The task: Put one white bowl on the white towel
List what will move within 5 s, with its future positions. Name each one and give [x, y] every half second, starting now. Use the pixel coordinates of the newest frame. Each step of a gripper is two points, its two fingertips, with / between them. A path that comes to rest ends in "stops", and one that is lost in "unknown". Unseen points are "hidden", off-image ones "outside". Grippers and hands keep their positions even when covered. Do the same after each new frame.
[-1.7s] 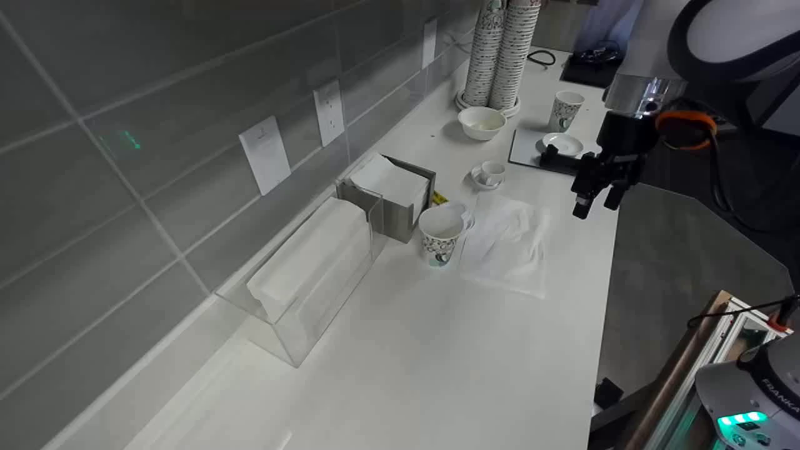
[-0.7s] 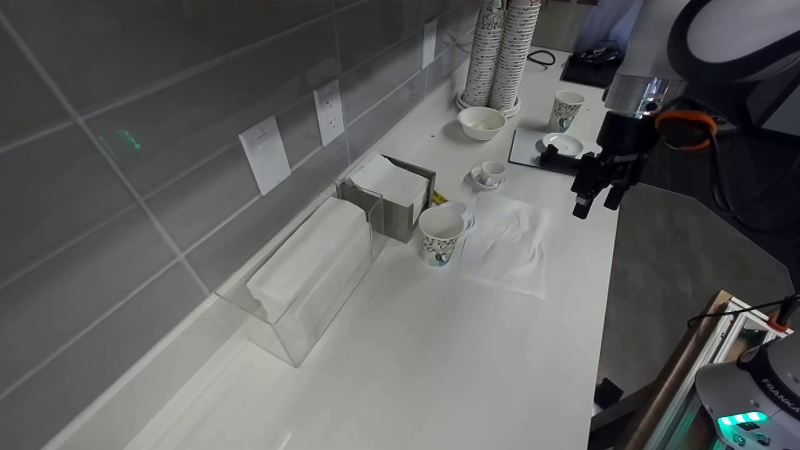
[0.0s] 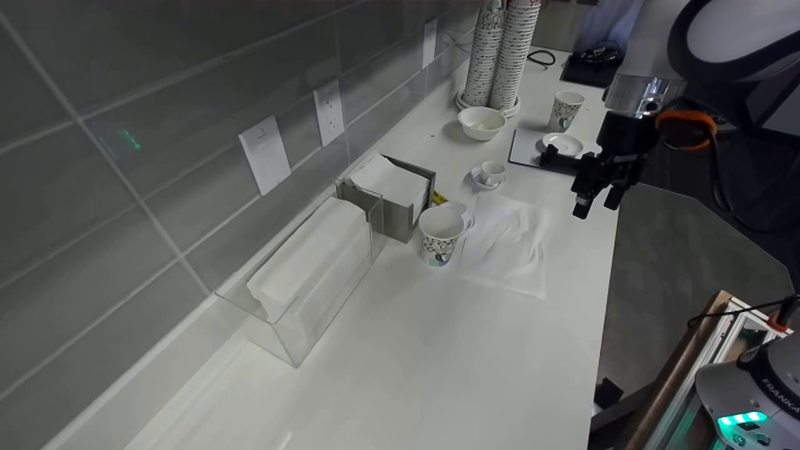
gripper: [609, 207]/[580, 215] [587, 198]/[562, 210] [555, 164]/[532, 181] [537, 166]/[511, 170] [532, 182]/[505, 180] [520, 181]/[492, 169] [493, 198]/[466, 177] [482, 216]/[454, 194] [473, 220]/[447, 200] [465, 221]/[445, 206] [460, 219]/[445, 207]

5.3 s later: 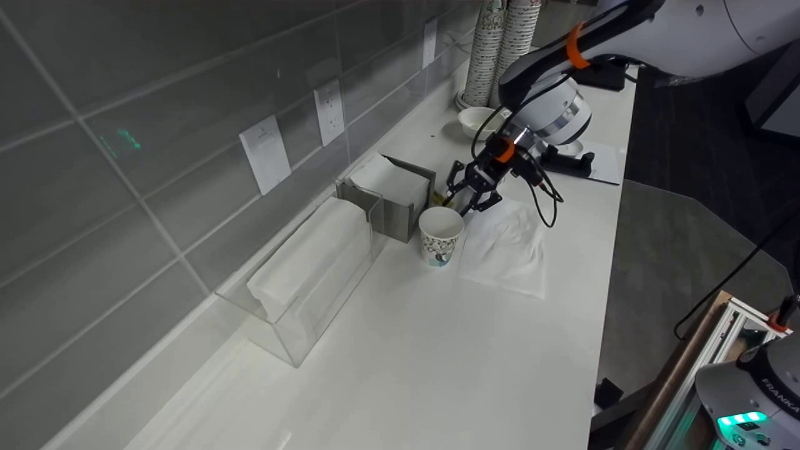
small white bowl: [455, 217] [455, 217] [455, 217] [455, 217] [455, 217] [453, 217] [451, 217] [447, 216] [442, 211] [447, 204] [469, 180]
gripper: [459, 218]/[445, 208] [461, 224]/[442, 210] [464, 230]/[441, 214] [461, 230]/[443, 218] [461, 229]/[441, 216] [452, 232]/[434, 219] [445, 231]/[429, 219] [435, 222]/[431, 218] [433, 215]/[429, 212] [439, 203]/[438, 201] [468, 177]/[466, 176]

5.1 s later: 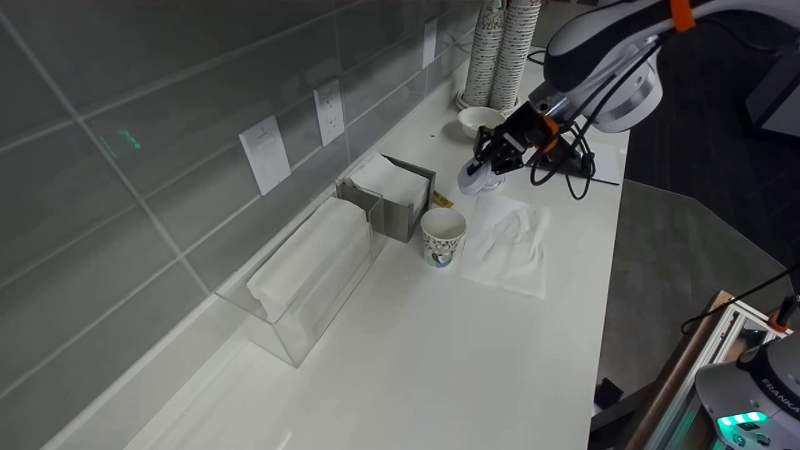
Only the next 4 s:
small white bowl: [472, 176] [506, 195] [552, 183] [547, 187] [541, 192] [535, 196] stops
white paper towel: [505, 244] [506, 243] [525, 231] stops
gripper: [471, 175]/[469, 174] [501, 196]/[499, 195] [550, 179]/[548, 178] [558, 158]/[555, 158] [557, 176]/[554, 177] [554, 181]/[551, 182] [544, 188]/[531, 192] [531, 185]/[499, 193] [562, 175]/[526, 181]

